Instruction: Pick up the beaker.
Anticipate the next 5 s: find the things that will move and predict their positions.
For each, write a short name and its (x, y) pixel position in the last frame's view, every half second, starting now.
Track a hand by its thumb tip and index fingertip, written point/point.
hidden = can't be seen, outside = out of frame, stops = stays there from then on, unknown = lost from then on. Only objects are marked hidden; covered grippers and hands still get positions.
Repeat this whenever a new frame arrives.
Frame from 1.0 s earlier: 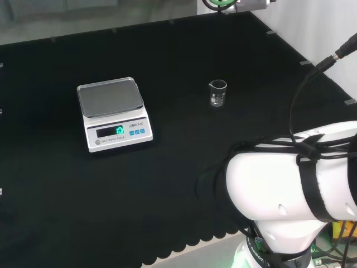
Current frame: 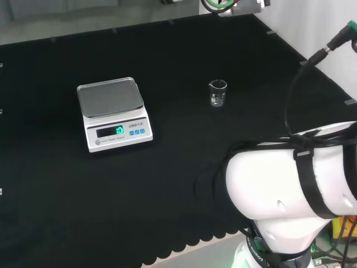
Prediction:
white robot hand with black fingertips: (163, 2)/(211, 0) (173, 14)/(218, 12) (183, 27)/(226, 25) (191, 40)/(232, 37) (192, 54)/(231, 51) (193, 67)/(230, 64) (195, 75)/(232, 70) (199, 84)/(234, 78) (205, 93)/(228, 84) (213, 98)/(222, 86) (216, 99)/(221, 87)

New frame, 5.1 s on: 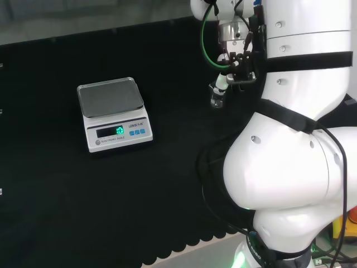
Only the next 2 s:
small clear glass beaker: (218, 94) (214, 90) (211, 79) (200, 61) (189, 51)
white robot hand with black fingertips: (216, 99)/(220, 87) (211, 95)/(218, 83) (209, 83)/(214, 72) (198, 64)/(203, 54) (188, 54)/(192, 45)

